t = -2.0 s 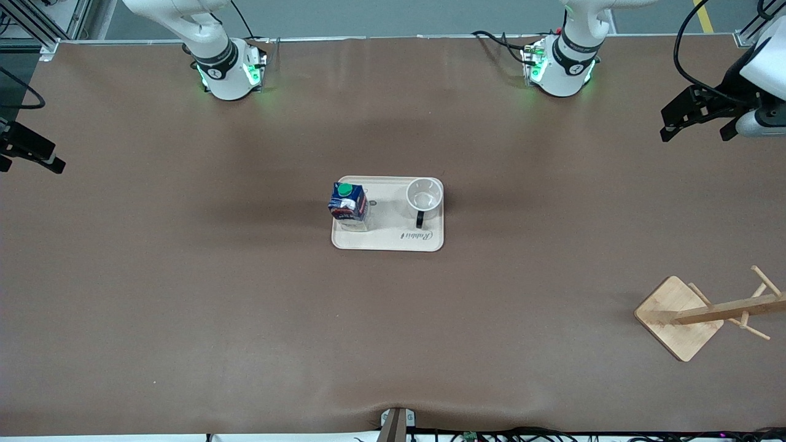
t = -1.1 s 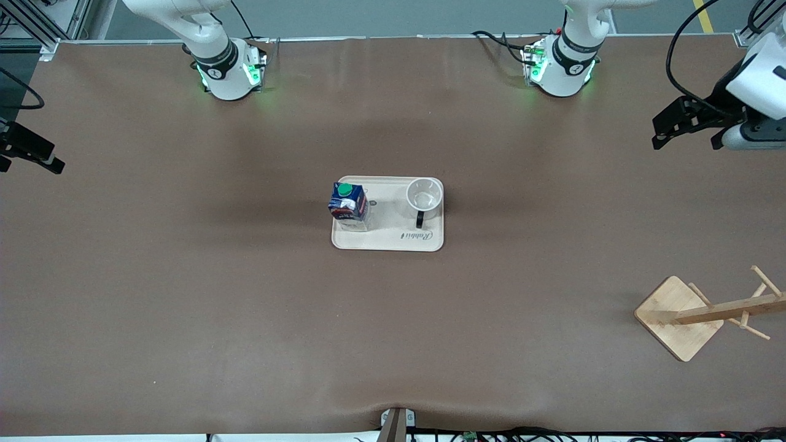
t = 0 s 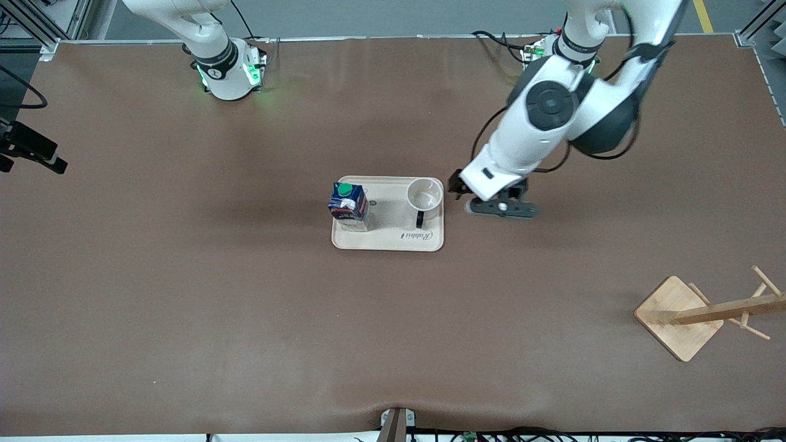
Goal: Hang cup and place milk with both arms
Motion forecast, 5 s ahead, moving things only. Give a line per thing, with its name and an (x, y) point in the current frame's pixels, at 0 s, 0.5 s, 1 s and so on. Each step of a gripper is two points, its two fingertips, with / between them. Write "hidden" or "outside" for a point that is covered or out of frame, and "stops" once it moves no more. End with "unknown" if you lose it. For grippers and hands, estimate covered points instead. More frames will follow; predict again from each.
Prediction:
white smiley cup: (424, 198) (424, 198) (424, 198) (466, 213) (509, 229) (609, 223) (675, 219) (708, 219) (727, 228) (741, 237) (751, 244)
robot's left gripper: (459, 195)/(497, 198) (421, 195)/(453, 195) (426, 204)/(438, 205) (445, 223)/(447, 223) (526, 230)/(529, 230) (644, 230)/(647, 231) (705, 229)/(708, 230) (740, 230)/(744, 232) (758, 239)/(761, 241) (773, 252)/(777, 253) (782, 255)/(785, 257)
robot's right gripper: (13, 167)/(63, 169) (13, 167)/(63, 169) (9, 167)/(60, 169) (41, 187)/(88, 189) (77, 207)/(122, 208) (132, 209)/(169, 209) (214, 197)/(252, 197) (294, 187)/(333, 190) (320, 194)/(357, 198) (331, 199)/(366, 203) (334, 201)/(359, 207)

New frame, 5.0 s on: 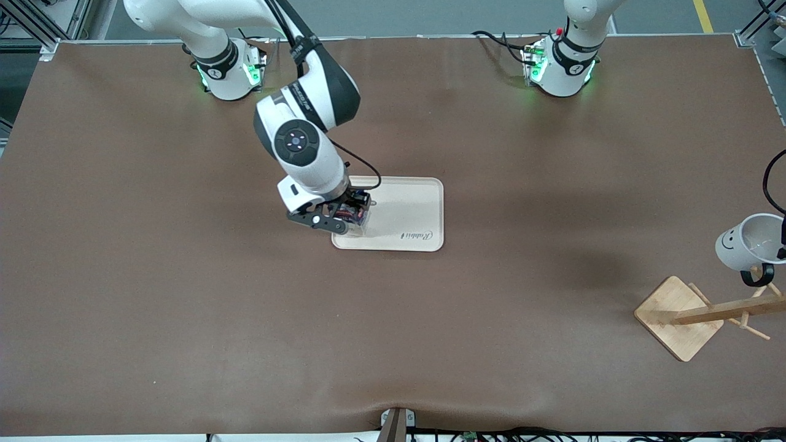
white smiley cup: (752, 244) (735, 300) (733, 289) (738, 278) (736, 282) stops
blue milk carton: (349, 211) (268, 226) (166, 237) (155, 237) stops
robot's left gripper: (782, 255)/(785, 257) (770, 250)/outside (755, 231)/outside (711, 205)/(763, 199) (701, 191)/(754, 181) (699, 159)/(753, 150) (687, 139)/(740, 132) (686, 136)/(739, 130) (683, 136)/(737, 131) (678, 136)/(731, 132) (677, 136)/(730, 132)
robot's right gripper: (333, 201)/(359, 208) (251, 217)/(274, 230) (133, 229)/(157, 238) (126, 232)/(148, 237) (127, 229)/(150, 232) (125, 228)/(151, 232) (93, 245)/(130, 249) (73, 258)/(113, 261) (42, 239)/(88, 238) (19, 209)/(68, 207) (12, 201)/(61, 199)

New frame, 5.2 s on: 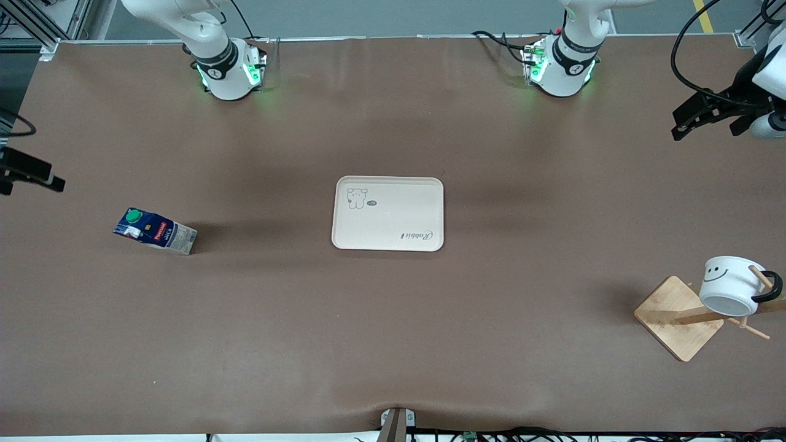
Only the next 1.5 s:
robot's right gripper: (13, 190)/(62, 187) (15, 166)/(66, 165) (19, 159)/(70, 156) (14, 158)/(66, 156)

